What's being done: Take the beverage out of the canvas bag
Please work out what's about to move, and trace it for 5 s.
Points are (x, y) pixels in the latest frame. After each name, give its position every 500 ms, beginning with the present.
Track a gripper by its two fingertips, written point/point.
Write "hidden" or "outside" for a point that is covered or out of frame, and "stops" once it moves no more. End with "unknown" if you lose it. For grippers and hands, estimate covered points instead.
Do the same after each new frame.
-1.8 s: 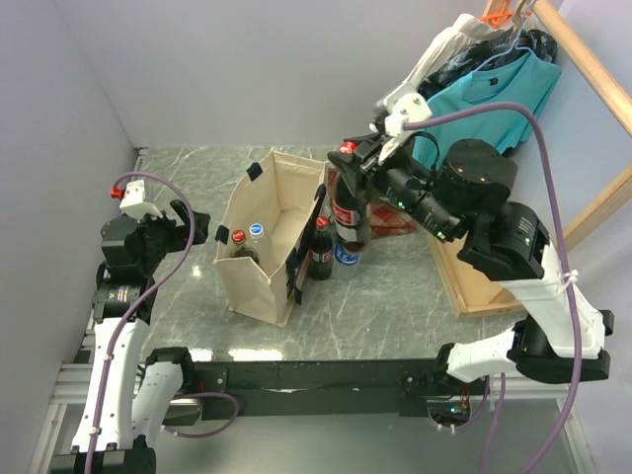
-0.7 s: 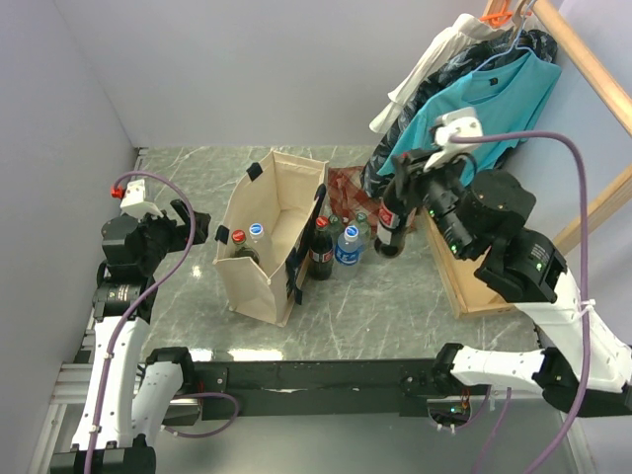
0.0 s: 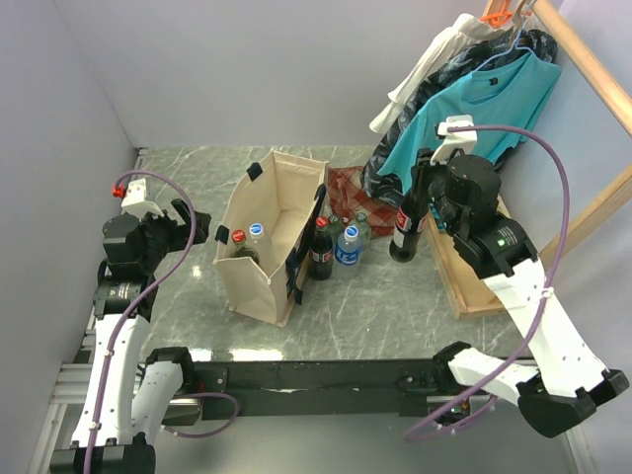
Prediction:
dark cola bottle with red cap: (409, 223) (400, 221) (393, 223) (388, 224) stops
robot's right gripper: (414, 167)/(427, 166) (407, 176)/(418, 176) (400, 178)/(411, 178) (394, 180)/(404, 179) (389, 181)/(399, 180) (386, 182)/(396, 181) (386, 182)/(396, 181) (387, 184)/(397, 183) (387, 187)/(398, 185) (388, 171)/(402, 170) (384, 165)/(403, 162)

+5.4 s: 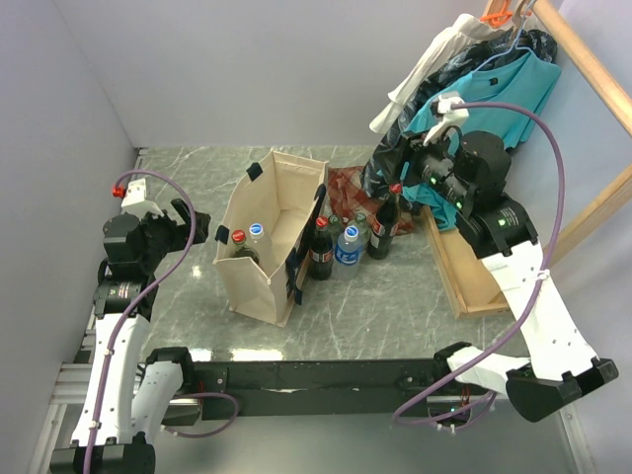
robot's left gripper: (175, 222)/(207, 215) (175, 222)/(207, 215) (175, 222)/(207, 215) (177, 222)/(209, 216) (192, 221)/(221, 220) (194, 225)/(223, 224) (195, 231)/(224, 230) stops
robot's right gripper: (374, 155)/(395, 149) (327, 187)/(346, 175) (292, 196)/(311, 181) (246, 227)/(262, 208) (237, 236)/(254, 218) (233, 235)/(248, 218) (226, 235)/(241, 219) (229, 244)/(243, 228) (227, 248)/(241, 233) stops

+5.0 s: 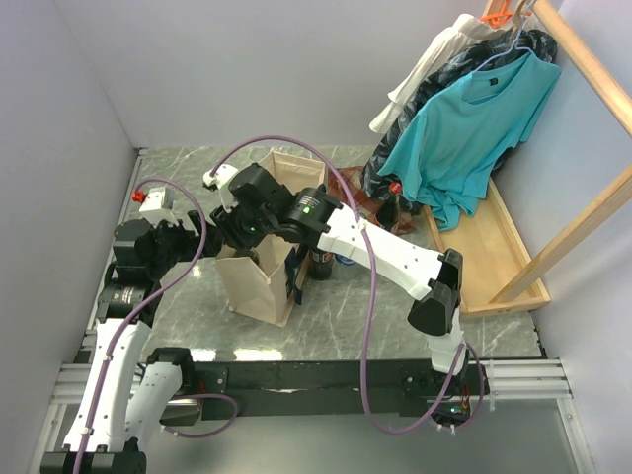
dark cola bottle with red cap: (248, 261) (248, 261) (248, 261) (248, 261) (249, 261) (253, 261) (260, 256) (265, 250) (269, 243) (271, 232) (272, 217)
clear bottle with blue cap: (263, 252) (263, 252) (263, 252) (263, 252) (263, 252) (264, 252) hidden hidden hidden (260, 248) (254, 239)
robot's right gripper: (228, 244)/(238, 232) (229, 243)/(237, 235) (229, 245)/(242, 232) (232, 243)/(240, 234) (233, 242)/(241, 234) (236, 240)/(243, 232) (243, 230)/(251, 221) (245, 226)/(254, 217) (247, 218)/(255, 209) (246, 206)/(254, 197) (250, 180)/(260, 172)

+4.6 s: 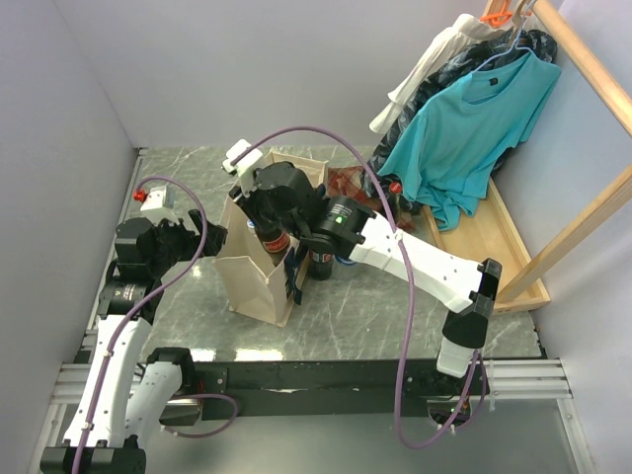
dark cola bottle with red cap: (272, 230) (272, 214) (275, 214) (280, 213) (283, 205) (286, 190) (292, 185) (305, 175) (347, 171) (385, 181) (417, 204)
robot's right gripper: (245, 204)/(254, 195) (250, 177)/(261, 169) (253, 176)/(263, 168) (256, 175)/(267, 167) (259, 166)/(269, 157) (263, 146)/(275, 137) (270, 138)/(282, 129) (283, 120)/(296, 111) (327, 103)/(343, 95) (380, 127)/(396, 122) (425, 143)/(440, 142)

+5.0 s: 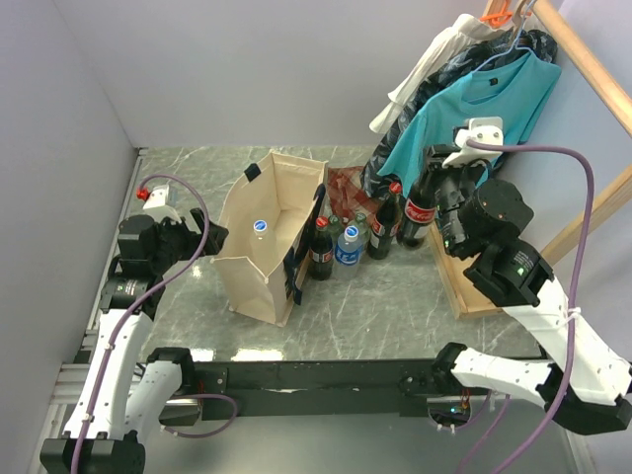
dark cola bottle with red cap: (420, 205) (423, 217) (424, 223) (417, 216) (412, 217) stops
robot's right gripper: (427, 144)/(442, 144) (434, 160)/(448, 160) (438, 169)/(450, 170) (431, 165)/(443, 167) (426, 167)/(437, 169) (421, 172)/(432, 174) (421, 172)/(431, 174) (422, 159)/(437, 162) (422, 155)/(440, 158) (409, 135)/(434, 133) (339, 142)/(361, 134)

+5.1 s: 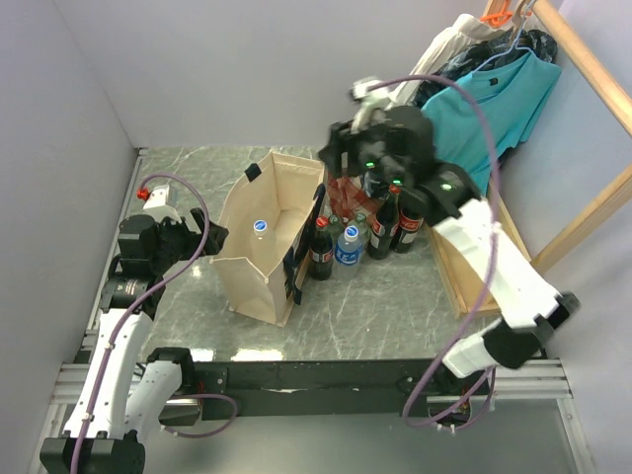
clear bottle with blue cap: (265, 249) (265, 249) (265, 249) (265, 249) (265, 249) (265, 249) (265, 249) (266, 248) (267, 245) (270, 230) (245, 240)
beige canvas bag: (271, 238) (271, 238) (271, 238) (271, 238) (271, 238) (271, 238) (271, 238) (271, 238) (271, 238) (271, 238) (256, 240)
robot's right gripper: (318, 154)/(339, 145) (276, 204)/(291, 194) (255, 223)/(273, 210) (251, 233)/(269, 218) (249, 236)/(267, 221) (249, 237)/(267, 222) (250, 240)/(266, 227) (253, 235)/(263, 227) (258, 228)/(268, 219) (269, 197)/(280, 190) (268, 175)/(268, 175)

